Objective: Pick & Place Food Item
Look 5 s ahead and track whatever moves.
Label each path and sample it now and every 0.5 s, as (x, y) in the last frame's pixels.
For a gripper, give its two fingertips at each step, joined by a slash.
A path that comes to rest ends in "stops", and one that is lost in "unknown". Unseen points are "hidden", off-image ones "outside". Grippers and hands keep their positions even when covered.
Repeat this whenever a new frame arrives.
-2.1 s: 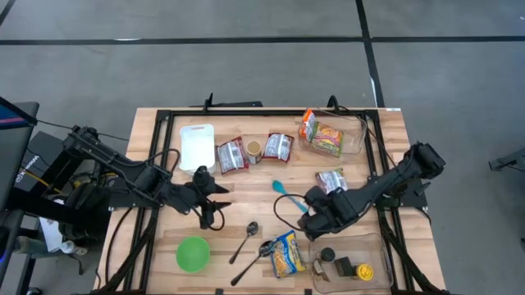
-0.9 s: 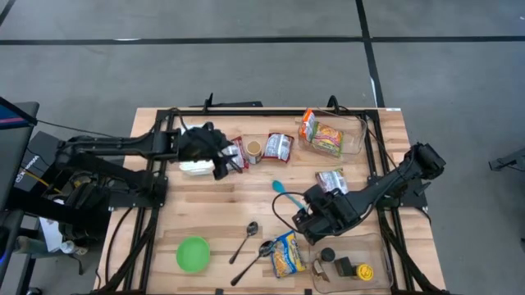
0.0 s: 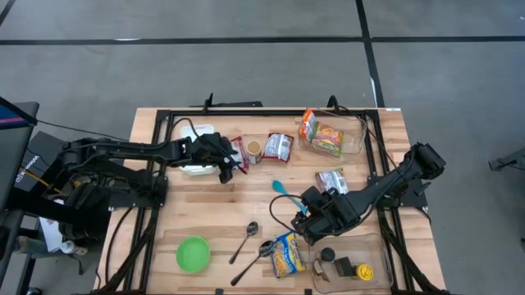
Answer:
robot's left gripper: (237, 153)/(240, 162) (236, 150)/(242, 163) (246, 149)/(252, 166) (249, 151)/(255, 168) (252, 149)/(258, 166) (252, 149)/(258, 166) (254, 151)/(259, 168) (258, 149)/(264, 166) stops

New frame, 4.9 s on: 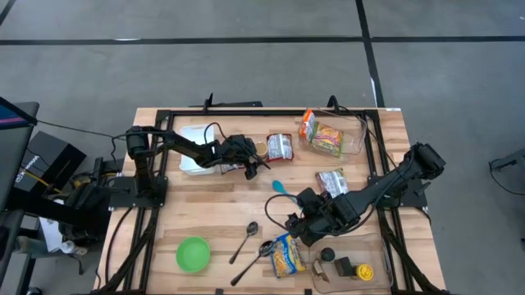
jar with gold lid: (260, 152) (260, 152) (258, 153) (252, 160) (244, 176) (243, 193) (244, 195) (244, 195) (245, 200) (252, 204) (261, 206)
robot's left gripper: (259, 152)/(263, 164) (259, 152)/(263, 164) (258, 151)/(262, 163) (252, 158)/(255, 170) (246, 176)/(245, 190) (246, 194)/(243, 208) (247, 195)/(244, 209) (247, 194)/(245, 209) (250, 200)/(246, 214) (259, 207)/(255, 222) (267, 208)/(263, 222)
robot's right gripper: (289, 215)/(302, 205) (289, 215)/(302, 206) (288, 215)/(302, 205) (287, 215)/(299, 203) (284, 217)/(294, 204) (271, 218)/(279, 203) (272, 217)/(280, 202) (269, 223)/(278, 203) (268, 218)/(276, 199) (266, 212)/(274, 194) (265, 212)/(274, 194)

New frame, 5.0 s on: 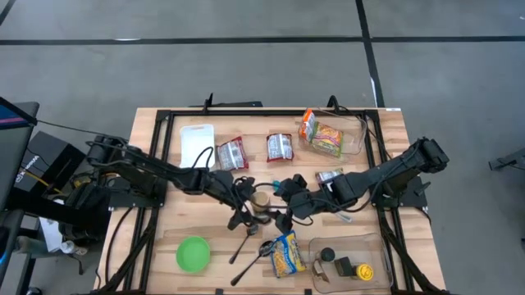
jar with gold lid: (261, 206) (264, 208) (266, 210) (269, 211) (270, 212) (274, 213) (286, 208) (294, 205) (297, 205) stops
robot's left gripper: (267, 208)/(263, 222) (275, 212)/(270, 226) (276, 213)/(272, 227) (276, 213)/(272, 227) (277, 211)/(271, 227) (274, 211)/(269, 229) (259, 195)/(256, 212) (239, 160)/(238, 174) (210, 144)/(212, 153) (202, 148)/(203, 153) (204, 152)/(204, 152)
robot's right gripper: (265, 212)/(274, 194) (263, 214)/(271, 196) (263, 218)/(269, 201) (263, 216)/(269, 202) (263, 216)/(269, 202) (266, 217)/(272, 203) (279, 210)/(286, 196) (289, 206)/(298, 193) (289, 206)/(298, 192) (289, 206)/(298, 193) (291, 211)/(299, 197)

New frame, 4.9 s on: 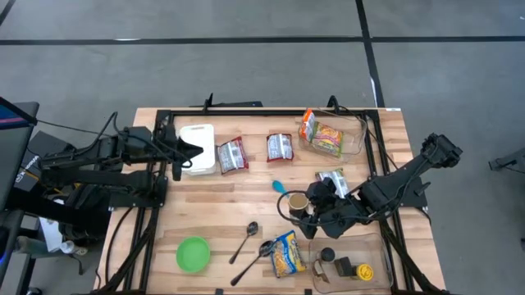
jar with gold lid: (299, 208) (299, 208) (299, 208) (299, 208) (299, 208) (299, 208) (299, 208) (293, 219) (284, 236) (286, 247) (290, 253)
robot's left gripper: (204, 149)/(204, 150) (207, 157)/(207, 157) (208, 153)/(208, 153) (201, 149)/(201, 150) (204, 155)/(204, 156) (209, 160)/(209, 160) stops
robot's right gripper: (291, 211)/(299, 197) (291, 211)/(299, 197) (291, 211)/(299, 197) (291, 211)/(299, 197) (291, 211)/(299, 197) (291, 211)/(299, 197) (291, 211)/(299, 197) (285, 223)/(291, 208) (280, 242)/(280, 224) (283, 254)/(278, 235) (291, 264)/(283, 243)

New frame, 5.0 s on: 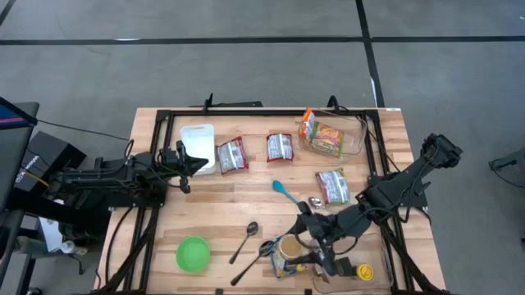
jar with gold lid: (290, 253) (300, 260) (311, 267) (315, 269) (318, 269) (322, 269) (330, 269) (338, 266) (341, 261) (343, 258) (345, 255)
robot's right gripper: (291, 264)/(283, 243) (305, 275)/(294, 255) (313, 280)/(301, 260) (317, 281)/(305, 260) (319, 282)/(307, 261) (323, 283)/(311, 263) (333, 285)/(318, 266) (347, 282)/(327, 267) (354, 272)/(334, 258) (358, 265)/(338, 253) (353, 266)/(334, 253)

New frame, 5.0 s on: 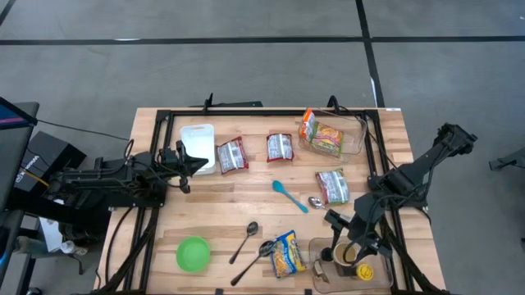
jar with gold lid: (345, 255) (348, 253) (352, 251) (354, 249) (355, 249) (356, 246) (350, 246) (343, 248) (341, 251) stops
robot's right gripper: (353, 266)/(334, 253) (362, 264)/(343, 252) (365, 260)/(347, 249) (363, 258)/(346, 247) (364, 258)/(347, 246) (365, 255)/(348, 244) (358, 257)/(343, 245) (349, 260)/(335, 248) (347, 262)/(333, 249) stops

